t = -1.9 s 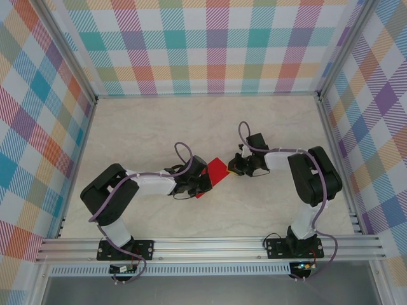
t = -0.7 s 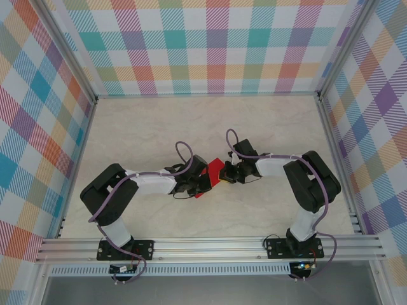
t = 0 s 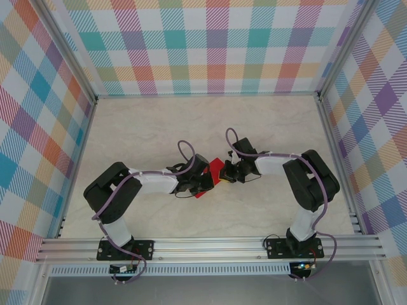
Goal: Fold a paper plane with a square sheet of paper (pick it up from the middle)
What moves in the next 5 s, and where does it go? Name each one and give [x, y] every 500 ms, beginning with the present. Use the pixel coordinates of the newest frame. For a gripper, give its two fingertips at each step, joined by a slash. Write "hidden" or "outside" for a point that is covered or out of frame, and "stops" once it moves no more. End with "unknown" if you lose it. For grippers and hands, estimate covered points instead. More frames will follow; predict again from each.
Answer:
red folded paper: [207, 178] [207, 178] [207, 178] [208, 178] [208, 177] [208, 177] [207, 179] [206, 182] [207, 184] [211, 185] [213, 186]
robot's left gripper: [211, 186]/[212, 186] [206, 192]/[206, 191] [203, 195]/[203, 195] [199, 198]/[199, 198] [184, 204]/[186, 203] [166, 188]/[177, 184] [159, 191]/[173, 185] [161, 196]/[175, 189] [153, 194]/[167, 186] [152, 195]/[166, 186] [154, 196]/[169, 187]
robot's right gripper: [220, 179]/[220, 179] [220, 178]/[220, 178] [220, 178]/[220, 178] [220, 178]/[220, 178] [220, 175]/[221, 176] [206, 164]/[213, 165] [203, 172]/[212, 171] [204, 185]/[212, 181] [184, 188]/[188, 188] [190, 197]/[193, 196] [206, 188]/[215, 185]

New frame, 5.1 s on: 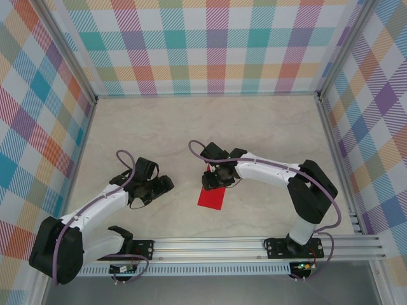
robot's left gripper: [156, 196]/[170, 187] [170, 195]/[184, 188] [185, 196]/[198, 189] [192, 204]/[205, 198] [195, 205]/[206, 200] [197, 204]/[206, 200] [200, 202]/[207, 199] [207, 197]/[213, 193] [211, 193]/[218, 189] [212, 193]/[216, 191] [212, 193]/[215, 191]
robot's right gripper: [207, 186]/[217, 184] [211, 188]/[222, 187] [212, 186]/[222, 187] [213, 185]/[223, 187] [213, 185]/[222, 188] [213, 185]/[222, 188] [214, 186]/[222, 188] [214, 186]/[222, 188] [213, 183]/[220, 187] [219, 177]/[225, 180] [217, 185]/[222, 187]

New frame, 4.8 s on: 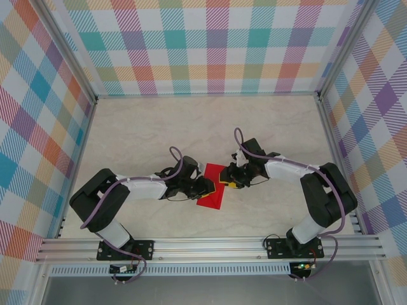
robot's right gripper: [219, 181]/[225, 184] [217, 188]/[221, 190] [216, 189]/[220, 191] [218, 188]/[219, 189] stops

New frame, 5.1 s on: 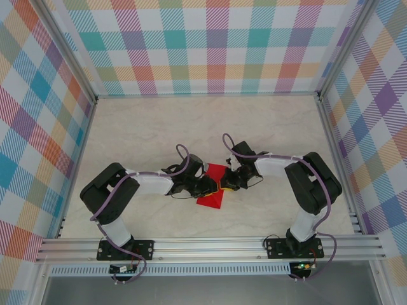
robot's left gripper: [215, 192]/[218, 191] [214, 193]/[217, 192] [214, 194]/[216, 192] [213, 194]/[216, 193] [213, 194]/[216, 193] [212, 185]/[215, 184] [207, 188]/[210, 188] [205, 185]/[208, 185] [204, 186]/[206, 185] stops

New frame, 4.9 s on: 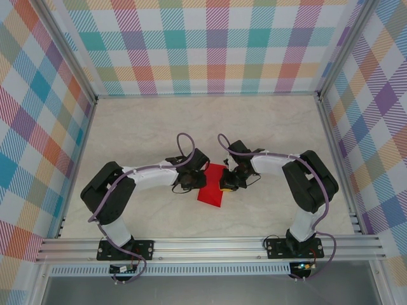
robot's left gripper: [199, 184]/[202, 184] [210, 187]/[212, 187] [209, 189]/[209, 189] stops
robot's right gripper: [222, 189]/[223, 190] [222, 189]/[223, 190] [221, 189]/[222, 189] [216, 193]/[218, 194] [215, 199]/[216, 199] [216, 202]/[217, 202] [215, 203]/[216, 203] [216, 205]/[217, 205] [220, 208]/[221, 208] [217, 201]/[218, 201] [214, 202]/[215, 202]

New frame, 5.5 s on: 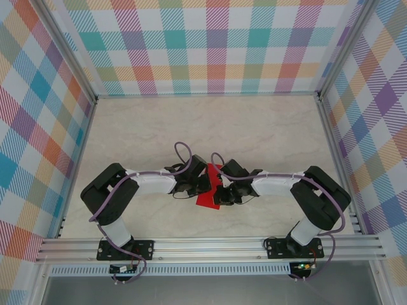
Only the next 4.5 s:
robot's left gripper: [209, 189]/[209, 189] [209, 189]/[209, 189] [209, 189]/[209, 189] [209, 190]/[209, 190] [213, 195]/[214, 195] [214, 197]/[214, 197] [213, 196]/[213, 196] [215, 197]/[215, 197] [214, 199]/[215, 199] [209, 192]/[210, 192]
robot's right gripper: [215, 204]/[216, 204] [220, 211]/[221, 211] [217, 201]/[218, 201] [218, 203]/[219, 203] [218, 203]/[219, 203] [219, 203]/[220, 203] [217, 203]/[218, 204] [219, 207]/[220, 207] stops

